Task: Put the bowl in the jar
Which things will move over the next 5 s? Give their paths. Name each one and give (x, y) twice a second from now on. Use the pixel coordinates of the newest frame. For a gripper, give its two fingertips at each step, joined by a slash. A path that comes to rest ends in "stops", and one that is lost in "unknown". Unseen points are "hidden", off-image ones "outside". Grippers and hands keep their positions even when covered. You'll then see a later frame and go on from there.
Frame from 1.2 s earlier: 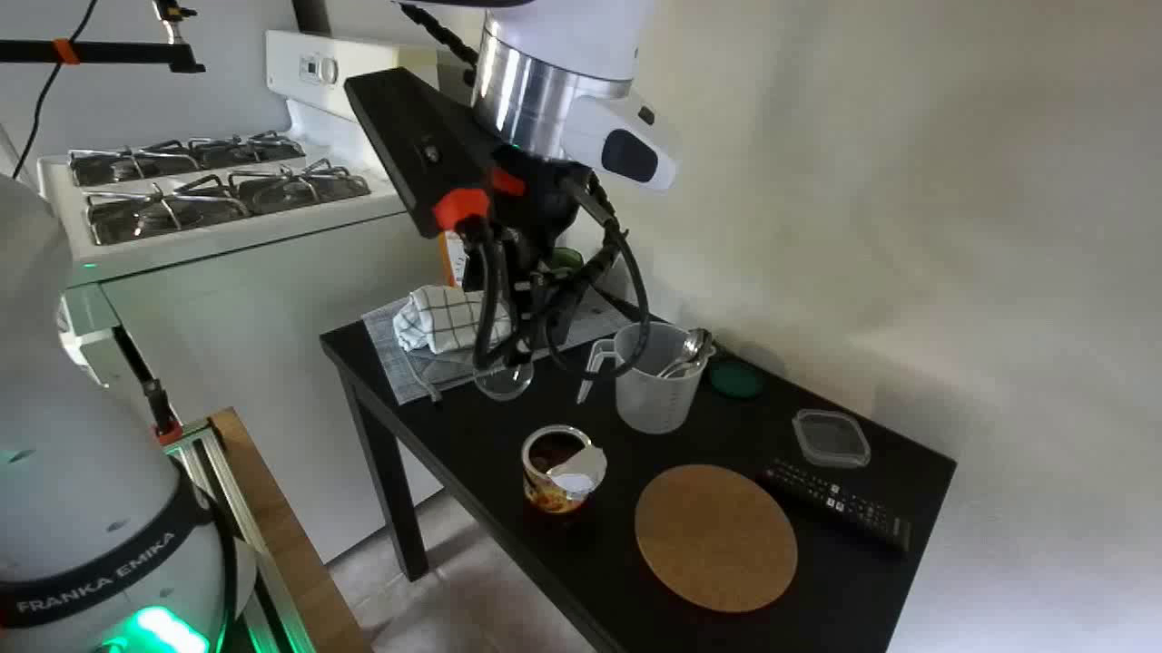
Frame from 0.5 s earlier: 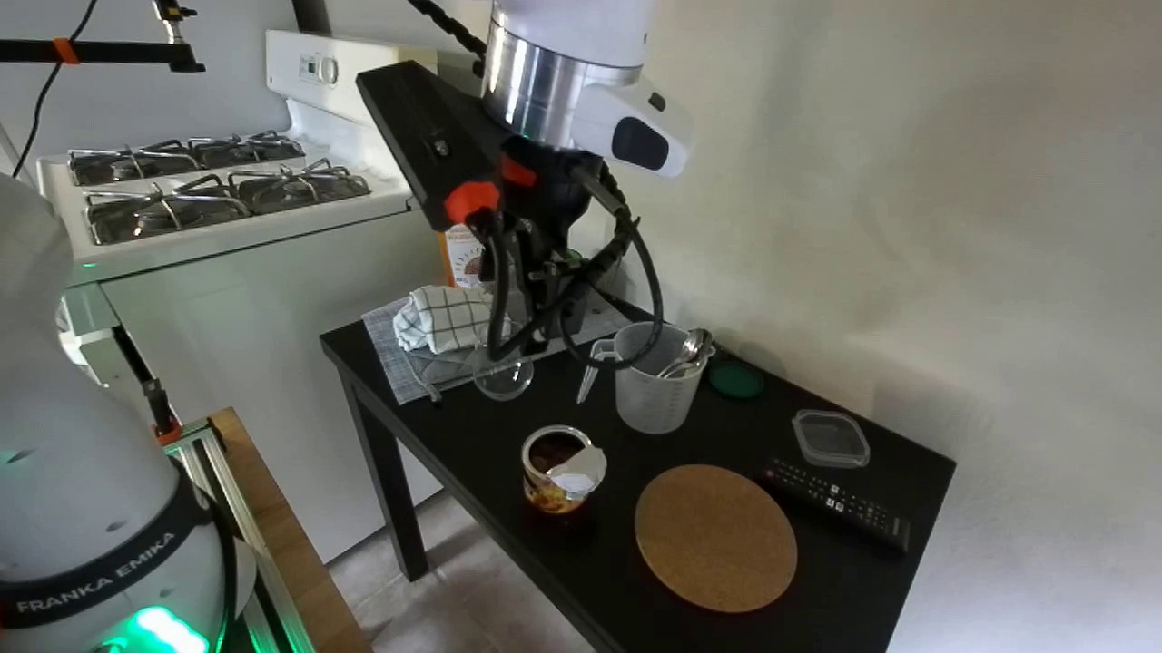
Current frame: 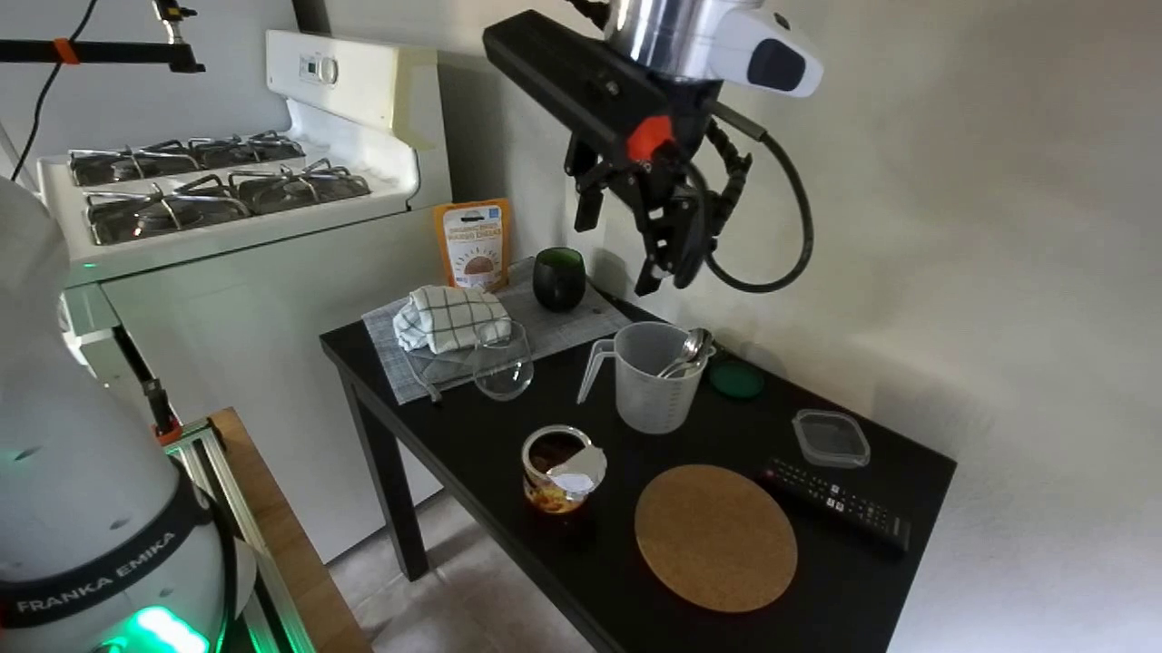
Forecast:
gripper: (644, 293)/(587, 236) (719, 305)/(623, 248) (757, 291)/(651, 246) (818, 274)/(716, 263) (786, 330)/(719, 330) (777, 342)/(714, 342) (818, 384)/(751, 374) (836, 412)/(779, 405) (821, 422)/(780, 418) (805, 434)/(790, 432) (800, 410)/(794, 410)

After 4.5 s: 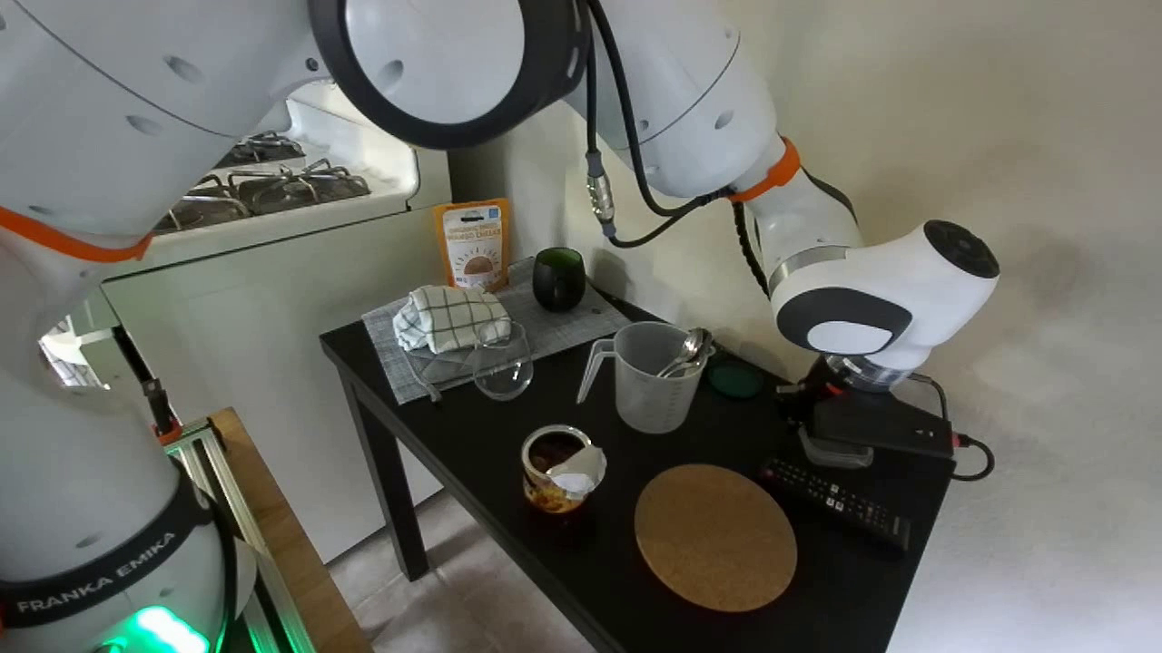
small clear plastic bowl: (835, 437) (822, 424) (808, 412) (787, 398) (713, 342) (655, 304) (653, 323) (651, 336) (648, 335) (646, 356) (654, 372)
gripper: (807, 434)/(789, 432) (801, 413)/(795, 412) (774, 399)/(768, 398) (747, 397)/(740, 396) (677, 331)/(670, 331) (591, 291)/(586, 292) (605, 316)/(600, 317) (611, 324)/(607, 325) (619, 325)/(616, 326) (632, 319)/(610, 326) (656, 315)/(618, 330)

